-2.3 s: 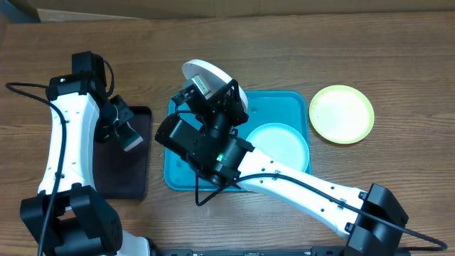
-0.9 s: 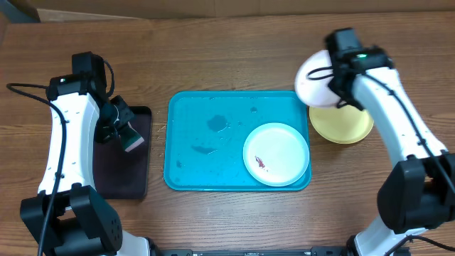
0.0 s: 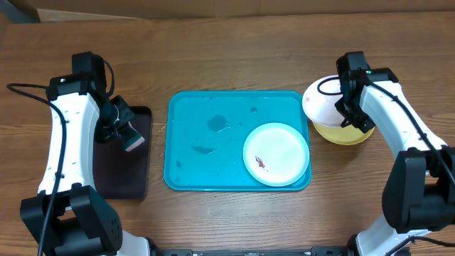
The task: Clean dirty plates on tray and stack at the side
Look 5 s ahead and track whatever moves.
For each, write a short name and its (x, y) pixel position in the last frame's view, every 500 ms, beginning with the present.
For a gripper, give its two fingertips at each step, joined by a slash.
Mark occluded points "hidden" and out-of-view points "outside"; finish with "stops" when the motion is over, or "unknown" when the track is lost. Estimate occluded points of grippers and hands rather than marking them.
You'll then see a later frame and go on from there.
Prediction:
pale pink plate: (332, 101) (345, 100) (343, 116) stops
light blue plate: (276, 154) (276, 154) (276, 154) (276, 154) (276, 154) (274, 154) (265, 153) (255, 152) (243, 144) (228, 132) (225, 130)
green sponge: (127, 136) (127, 136) (127, 136) (128, 135) (128, 134) (129, 134) (132, 133) (135, 132) (162, 127) (207, 120) (227, 131)
robot's left gripper: (123, 131)/(123, 130) (123, 131)/(123, 130) (123, 131)/(123, 130) (123, 130)/(123, 129) (123, 130)/(123, 129) (123, 130)/(123, 129) (123, 130)/(123, 129) (124, 129)/(124, 129) (159, 120)/(159, 120) (206, 113)/(206, 113) (228, 128)/(228, 128)
robot's right gripper: (362, 121)/(362, 121) (374, 119)/(374, 119) (359, 119)/(370, 130) (283, 113)/(312, 117) (281, 137)/(307, 129) (285, 142)/(307, 135) (288, 149)/(299, 146) (285, 153)/(290, 152) (270, 141)/(270, 141) (256, 135)/(256, 135) (256, 134)/(256, 134)

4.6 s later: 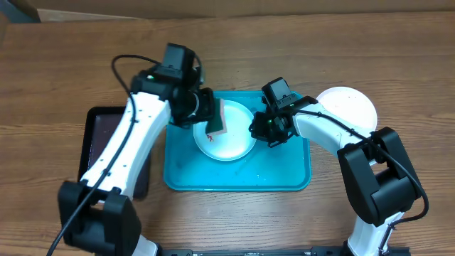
light blue plate: (225, 130) (225, 130) (223, 129) (223, 129) (223, 132) (218, 132) (224, 132) (232, 124) (253, 84) (255, 68) (264, 65)
green sponge: (215, 118) (230, 134) (207, 131) (200, 101) (235, 127) (196, 134) (158, 134) (128, 134) (132, 138) stops
robot's left gripper: (213, 115)/(213, 115) (228, 130)/(228, 130) (196, 126)/(197, 126) (200, 93)/(200, 93) (231, 123)/(231, 123) (184, 129)/(185, 129) (127, 106)/(128, 106) (126, 134)/(126, 134) stops
robot's right gripper: (256, 135)/(256, 135) (255, 134)/(255, 134) (255, 134)/(255, 134) (254, 134)/(254, 134) (254, 134)/(254, 134) (250, 135)/(250, 135) (257, 134)/(257, 134) (267, 135)/(267, 135) (300, 84)/(300, 84) (268, 61)/(268, 61) (261, 62)/(261, 62)

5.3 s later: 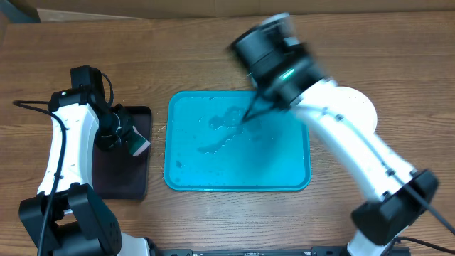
light blue plate: (284, 62) (356, 83) (361, 89) (343, 110) (343, 114) stops
green sponge: (134, 140) (134, 140) (134, 140) (134, 140) (134, 139) (134, 139) (130, 136) (123, 141) (120, 148) (120, 148) hidden
robot's left gripper: (128, 137)/(128, 137) (128, 137)/(128, 137) (128, 137)/(128, 136) (128, 137)/(129, 137) (128, 136)/(128, 135) (128, 135)/(128, 134) (124, 132)/(124, 131) (110, 135)/(110, 135) (109, 146)/(116, 140) (95, 145)/(124, 123) (115, 121)/(151, 103)
robot's right gripper: (314, 57)/(314, 57) (398, 101)/(398, 101) (391, 111)/(391, 111) (368, 132)/(368, 132) (335, 111)/(355, 137) (243, 115)/(273, 124) (238, 114)/(269, 120) (239, 114)/(271, 120) (239, 114)/(271, 120) (239, 115)/(271, 120) (254, 118)/(288, 123)

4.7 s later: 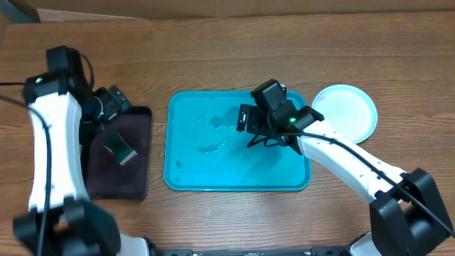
robot's left gripper: (98, 132)/(128, 108) (139, 133)/(176, 121) (148, 142)/(184, 130) (152, 144)/(187, 132) stops
robot's right gripper: (242, 118)/(274, 124) (264, 127)/(300, 131) (276, 149)/(314, 153) (276, 150)/(315, 153) (294, 128)/(332, 136) (327, 137)/(359, 149) (320, 147)/(346, 151) (328, 142)/(353, 141) (328, 142)/(356, 141) (329, 143)/(362, 144) (328, 144)/(362, 143)

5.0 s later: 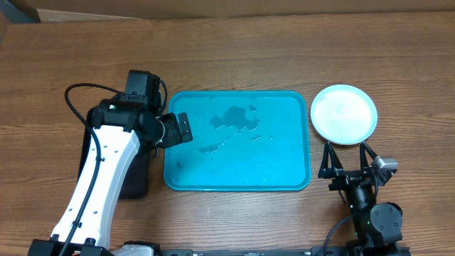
robot's left gripper: (154, 146)/(188, 134) (154, 146)/(188, 134) (150, 146)/(185, 135) (148, 147)/(183, 136) (154, 144)/(189, 143) (162, 158)/(194, 163) (160, 155)/(193, 161) (159, 153)/(193, 161) (146, 145)/(182, 152) (138, 150)/(175, 151) (137, 149)/(174, 152)

